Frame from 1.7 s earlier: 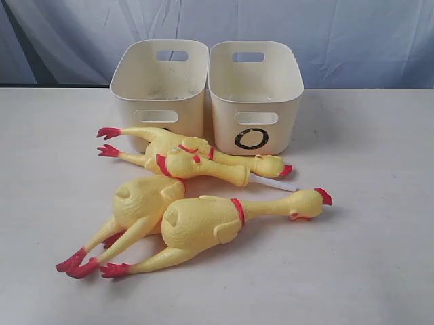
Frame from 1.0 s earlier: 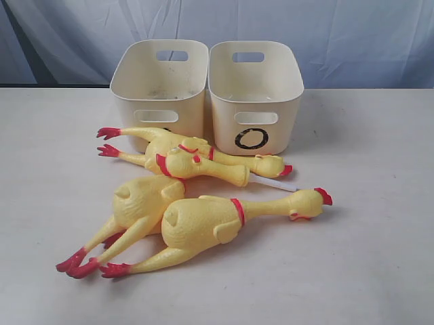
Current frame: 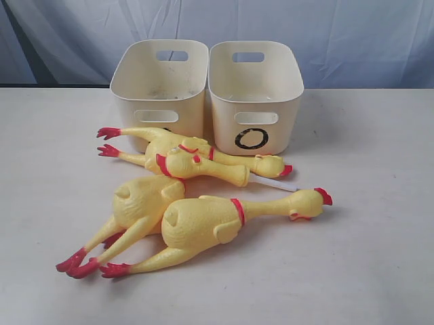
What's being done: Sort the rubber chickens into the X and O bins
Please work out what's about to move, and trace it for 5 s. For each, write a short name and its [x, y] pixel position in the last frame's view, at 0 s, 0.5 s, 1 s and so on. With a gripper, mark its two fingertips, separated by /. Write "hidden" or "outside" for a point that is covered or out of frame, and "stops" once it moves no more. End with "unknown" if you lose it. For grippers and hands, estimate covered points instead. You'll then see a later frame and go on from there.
robot's right gripper: outside outside outside outside outside outside [432, 114]/[433, 114] [353, 155]/[353, 155] [301, 178]/[301, 176] [286, 211]/[288, 177] [281, 217]/[281, 184]

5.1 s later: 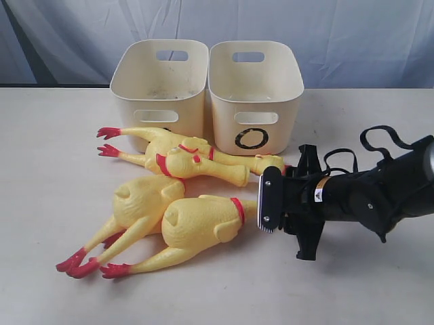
whole yellow rubber chicken: [213, 226] [214, 224] [222, 225] [230, 226] [262, 240] [231, 235] [231, 220] [228, 206] [212, 212] [200, 223] [197, 191]
headless rubber chicken body: [133, 216] [134, 215] [139, 218] [144, 221] [163, 229] [139, 220] [134, 212] [128, 202] [120, 199] [113, 205] [108, 202]
detached chicken head with white tube: [214, 170] [214, 169] [215, 169] [216, 168] [221, 171] [225, 174] [226, 174] [226, 174] [227, 175] [228, 179] [228, 184]
robot's right gripper: [280, 219]/[281, 186] [277, 211]/[277, 190] [279, 212]/[278, 195] [300, 216]/[298, 199] [340, 236]/[334, 217] [309, 234]/[304, 215] [306, 225]/[302, 205] [292, 223]/[297, 206] [274, 245]/[281, 231] [232, 247]/[244, 242] [216, 234]/[230, 233]

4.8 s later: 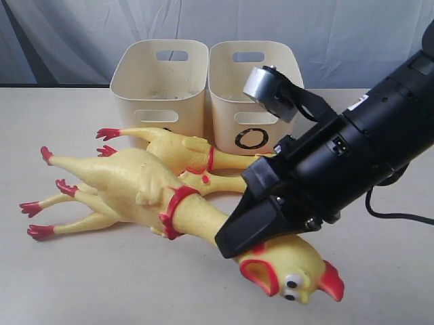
whole yellow rubber chicken: [193, 216] [203, 153] [213, 90] [243, 44] [282, 42] [290, 66] [281, 72] [270, 81] [270, 83] [266, 85] [253, 95]
robot's right gripper: [220, 247]/[233, 246] [210, 182]/[225, 183] [210, 118]/[224, 124] [249, 48]/[262, 59] [286, 54]/[301, 60] [297, 81]/[313, 85] [284, 85]/[299, 89] [273, 95]/[287, 99] [275, 96]/[288, 100] [264, 92]/[292, 101] [256, 79]/[285, 90]

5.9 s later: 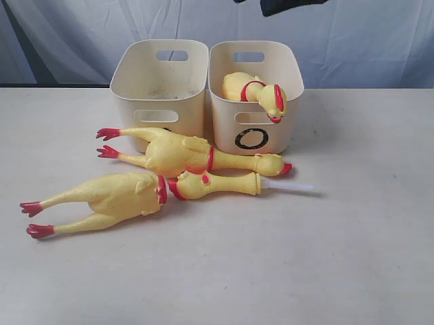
robot's left gripper: outside outside outside outside outside outside outside outside/[10, 101] [66, 138]/[85, 171] [90, 163]/[104, 194] [97, 168]/[114, 195]
robot's right gripper: outside/[262, 6] outside outside [345, 82]/[387, 73] [374, 211]/[410, 192] [398, 271]/[432, 247] [416, 262]/outside stops

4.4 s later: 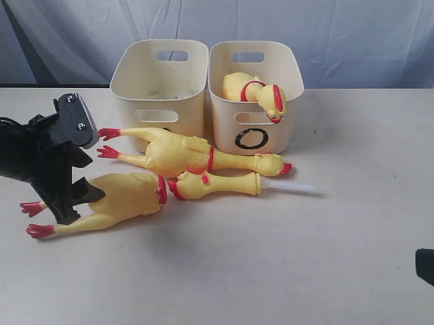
headless rubber chicken body: [108, 202] [108, 202] [108, 202] [108, 202] [109, 201] [109, 200] [116, 205] [114, 199] [106, 132] [103, 10] [131, 7]
robot's left gripper: [90, 164]/[102, 197] [97, 168]/[114, 196] [92, 161]/[119, 204] [97, 176]/[121, 219] [101, 181]/[127, 222] [105, 181]/[129, 212] [112, 187]/[130, 211] [119, 190]/[133, 216] [87, 110]/[118, 123] outside outside
robot's right gripper: [414, 263]/outside [414, 263]/outside [414, 263]/outside [414, 263]/outside [414, 263]/outside [430, 250]/[432, 249] stops

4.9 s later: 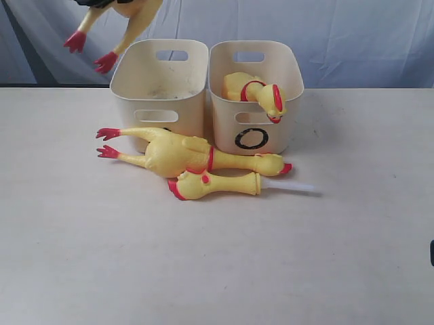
headless rubber chicken body: [129, 3] [142, 25] [155, 47] [163, 63] [168, 80] [172, 93] stops
robot's left gripper: outside [149, 23]/[175, 21] [153, 44]/[176, 41] [155, 55]/[176, 53] [150, 57]/[182, 54] [147, 33]/[182, 31] [147, 47]/[158, 50] [148, 83]/[158, 89] [186, 142]/[186, 143] [240, 187]/[240, 188] [243, 200]/[242, 209]

